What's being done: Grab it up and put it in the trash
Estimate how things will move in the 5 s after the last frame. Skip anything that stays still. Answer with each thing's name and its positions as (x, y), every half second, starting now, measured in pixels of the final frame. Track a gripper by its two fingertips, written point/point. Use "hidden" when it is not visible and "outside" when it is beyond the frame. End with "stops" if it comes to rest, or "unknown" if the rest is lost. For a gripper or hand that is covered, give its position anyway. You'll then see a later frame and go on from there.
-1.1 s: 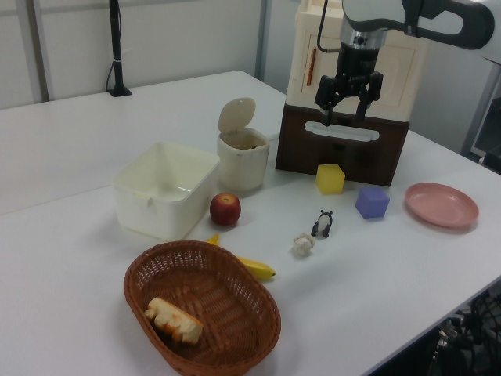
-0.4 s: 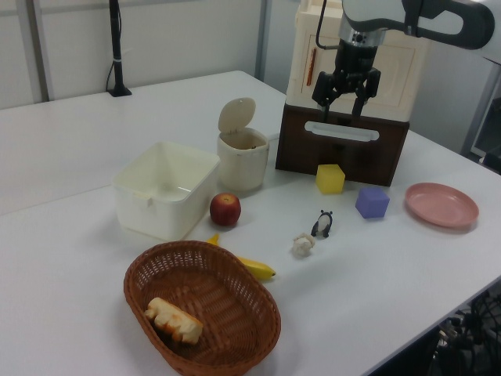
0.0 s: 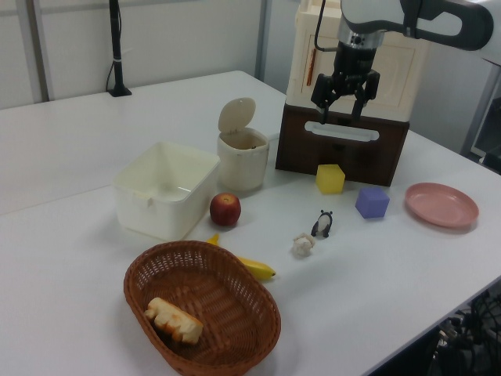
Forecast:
crumpled white paper ball: (304, 244) (304, 244) (304, 244) (304, 244) (304, 244) (304, 244) (304, 244) (302, 244) (294, 207) (282, 155) (265, 121)
gripper: (354, 119)/(322, 123) (356, 137)/(320, 139) (345, 166)/(309, 168) (343, 185)/(308, 189) (329, 213)/(296, 221) (321, 229)/(289, 239) (317, 235)/(287, 245) (303, 241)/(297, 243) (294, 208)/(287, 209) (291, 148)/(284, 148) (270, 118)/(263, 118)

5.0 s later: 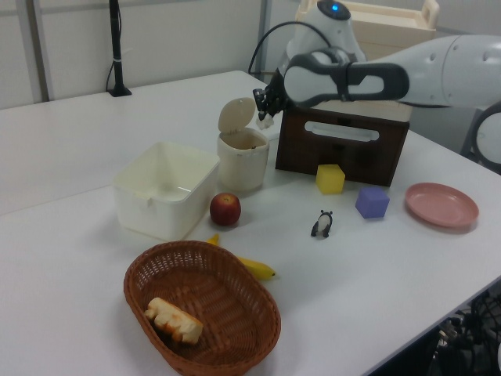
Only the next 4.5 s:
crumpled white paper ball: (265, 120) (254, 123) (254, 135) hidden hidden hidden hidden hidden hidden hidden
gripper: (269, 118)/(262, 118) (258, 120)/(251, 120) (259, 131)/(249, 132) (270, 127)/(243, 131) (276, 114)/(247, 118) (302, 111)/(271, 116) (328, 125)/(294, 128) (348, 130)/(314, 136) (368, 126)/(335, 133) (366, 126)/(336, 135)

